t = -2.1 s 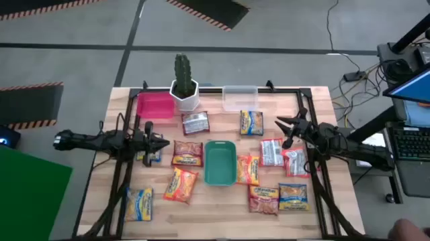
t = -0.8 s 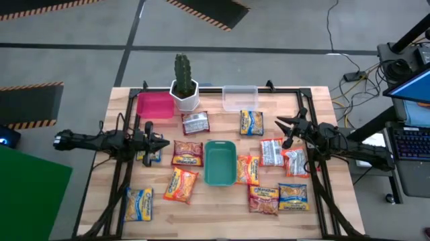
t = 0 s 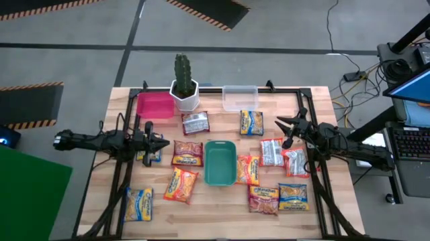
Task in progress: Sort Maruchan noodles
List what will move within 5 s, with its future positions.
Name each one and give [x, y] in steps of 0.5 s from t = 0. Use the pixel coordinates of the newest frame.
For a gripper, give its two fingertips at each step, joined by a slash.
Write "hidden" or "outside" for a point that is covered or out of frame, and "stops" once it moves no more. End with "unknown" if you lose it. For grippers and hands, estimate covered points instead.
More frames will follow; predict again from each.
robot's left gripper: [170, 143]/[170, 143] [170, 143]/[170, 143] [170, 143]/[170, 143] [170, 143]/[170, 143] [158, 138]/[158, 139] [156, 139]/[155, 139] [186, 135]/[186, 135] [211, 141]/[211, 141] [202, 126]/[202, 127] stops
robot's right gripper: [273, 123]/[275, 120] [273, 123]/[275, 120] [273, 123]/[275, 120] [273, 123]/[275, 120] [274, 121]/[275, 119] [272, 123]/[273, 122] [272, 123]/[273, 121] [273, 121]/[274, 120] [274, 118]/[274, 117] [269, 115]/[270, 114] [263, 115]/[265, 114]

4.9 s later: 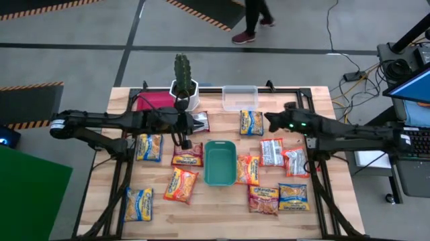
blue noodle packet: [251, 123] [251, 123] [251, 123] [250, 123] [250, 123] [253, 120] [248, 118] [227, 132] [216, 141] [214, 144] [215, 148]
robot's left gripper: [203, 124]/[203, 125] [202, 125]/[202, 125] [202, 125]/[202, 125] [202, 125]/[202, 125] [207, 127]/[207, 128] [206, 127]/[206, 128] [205, 126]/[206, 127] [201, 123]/[201, 124] [198, 135]/[198, 136] [202, 141]/[202, 142] [203, 142]/[202, 147]
robot's right gripper: [263, 115]/[265, 114] [260, 113]/[267, 111] [260, 127]/[268, 123] [255, 122]/[263, 119] [253, 122]/[256, 120] [255, 115]/[255, 115] [251, 115]/[251, 115] [230, 130]/[230, 130] [218, 140]/[219, 140] [219, 142]/[219, 142] [221, 144]/[222, 140]

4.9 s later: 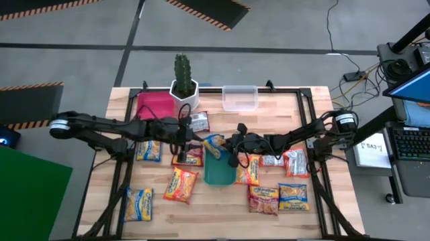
blue noodle packet: [216, 146] [214, 155] [215, 156] [215, 156] [215, 156] [215, 156] [217, 156] [218, 154] [216, 149] [216, 146] [215, 145]
robot's left gripper: [203, 141]/[203, 146] [200, 143]/[200, 148] [197, 145]/[197, 150] [198, 147]/[198, 152] [201, 149]/[201, 158] [204, 155]/[204, 161] [207, 156]/[207, 156] [211, 150]/[211, 150] [213, 144]/[213, 144] [211, 139]/[211, 139] [207, 135]/[207, 136]

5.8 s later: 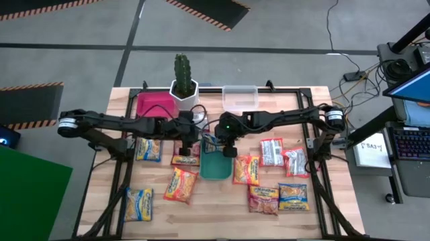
orange noodle packet: [247, 169] [247, 169] [247, 169] [245, 168] [243, 152] [244, 140] [245, 138] [245, 138] [244, 139] stops
robot's right gripper: [218, 142]/[218, 139] [227, 136]/[227, 130] [246, 159]/[247, 154] [249, 170]/[249, 169] [246, 150]/[246, 150] [247, 131]/[247, 131] [248, 127]/[250, 125] [252, 128]/[260, 124] [251, 132]/[258, 128] [244, 133]/[250, 130] [245, 131]/[247, 130]

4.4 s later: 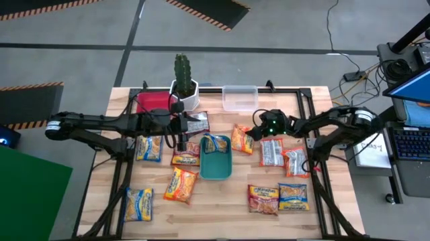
orange noodle packet: [243, 139] [242, 140] [242, 135] [243, 123] [250, 114] [256, 118] [256, 118] [256, 118] [256, 118] [255, 118] [253, 108]
robot's left gripper: [200, 121]/[201, 131] [200, 121]/[201, 131] [200, 121]/[201, 131] [201, 120]/[202, 129] [203, 115]/[204, 125] stops
robot's right gripper: [245, 133]/[251, 130] [245, 132]/[248, 130] [245, 128]/[245, 128] [248, 114]/[248, 114] [253, 92]/[253, 92] [254, 97]/[254, 96] [263, 105]/[269, 103] [265, 107]/[272, 104] [258, 115]/[262, 111] [259, 114]/[260, 112] [258, 112]/[258, 112]

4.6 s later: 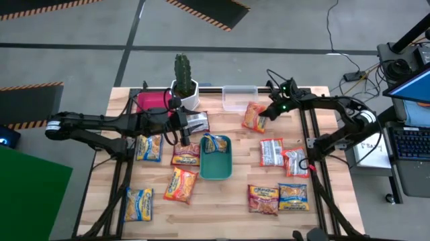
orange noodle packet: [255, 118] [252, 106] [249, 94] [247, 84] [248, 85] [249, 88] [251, 91] stops
robot's left gripper: [200, 113]/[202, 123] [200, 112]/[202, 122] [196, 109]/[199, 119] [193, 105]/[195, 115] [192, 107]/[195, 117] [192, 107]/[195, 117] [192, 107]/[195, 117] [191, 109]/[194, 118] [184, 115]/[188, 122] [159, 135]/[165, 141] [165, 148]/[170, 154]
robot's right gripper: [259, 113]/[259, 113] [256, 111]/[256, 111] [256, 91]/[256, 91] [250, 82]/[250, 82] [248, 84]/[248, 84] [252, 88]/[252, 88] [250, 92]/[253, 91] [252, 94]/[258, 92] [249, 98]/[255, 94] [248, 103]/[252, 98] [247, 105]/[252, 100]

